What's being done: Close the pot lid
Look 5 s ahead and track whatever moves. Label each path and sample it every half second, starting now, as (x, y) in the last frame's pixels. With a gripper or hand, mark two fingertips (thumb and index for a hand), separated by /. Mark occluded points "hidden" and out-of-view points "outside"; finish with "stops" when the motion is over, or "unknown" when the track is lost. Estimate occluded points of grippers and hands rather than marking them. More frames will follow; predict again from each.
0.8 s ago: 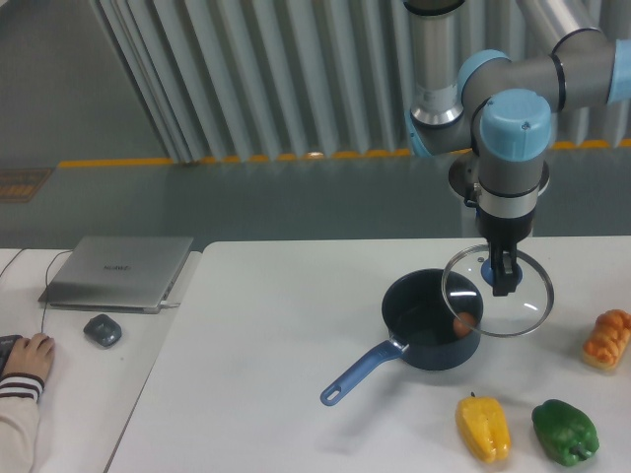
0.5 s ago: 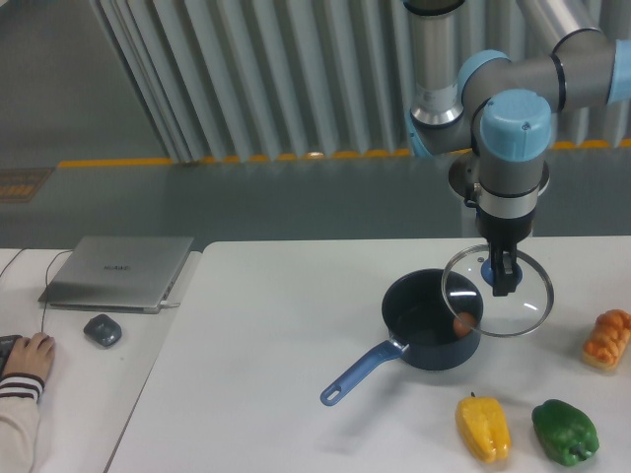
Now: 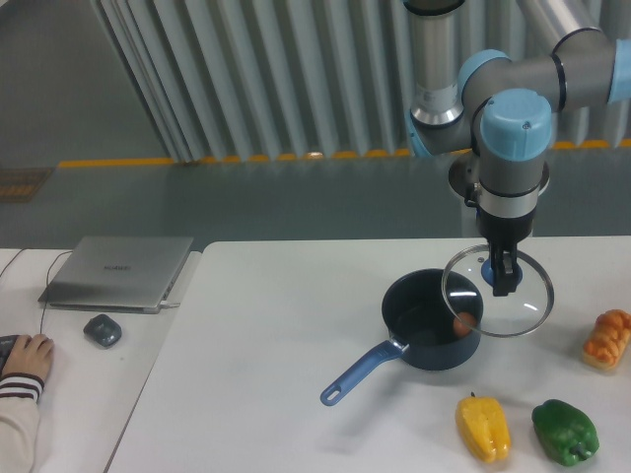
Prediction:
glass lid with blue knob: (498, 291) (498, 290) (494, 289) (471, 286) (439, 284) (430, 282) (427, 284) (428, 286) (428, 289) stops
human hand: (15, 346)/(24, 335) (10, 348)/(19, 337) (5, 350)/(14, 339) (2, 350)/(10, 338) (6, 348)/(16, 336) (13, 348)/(23, 338) stops
gripper: (496, 286)/(493, 269) (496, 285)/(494, 269) (496, 285)/(493, 268) (473, 282)/(470, 266) (436, 279)/(433, 264) (429, 277)/(426, 262) (421, 279)/(419, 264) (419, 282)/(417, 267) (425, 285)/(423, 270) stops

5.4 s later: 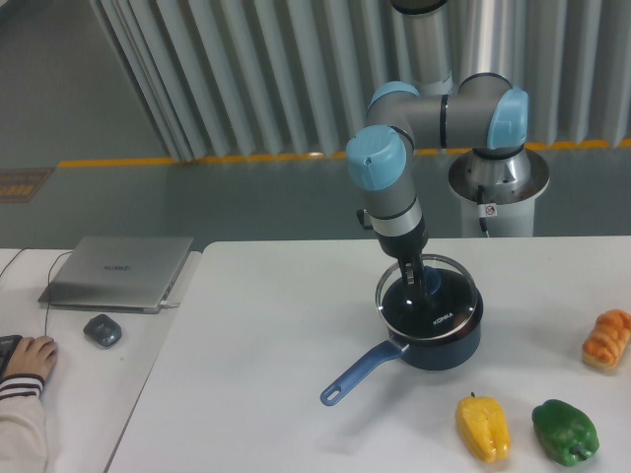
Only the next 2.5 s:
brown egg: hidden hidden (433, 328) (408, 336) stops
gripper: (421, 293)/(419, 278) (418, 296)/(416, 281) (419, 297)/(417, 281) (418, 299)/(415, 277) (413, 306)/(410, 276) (412, 307)/(408, 270)

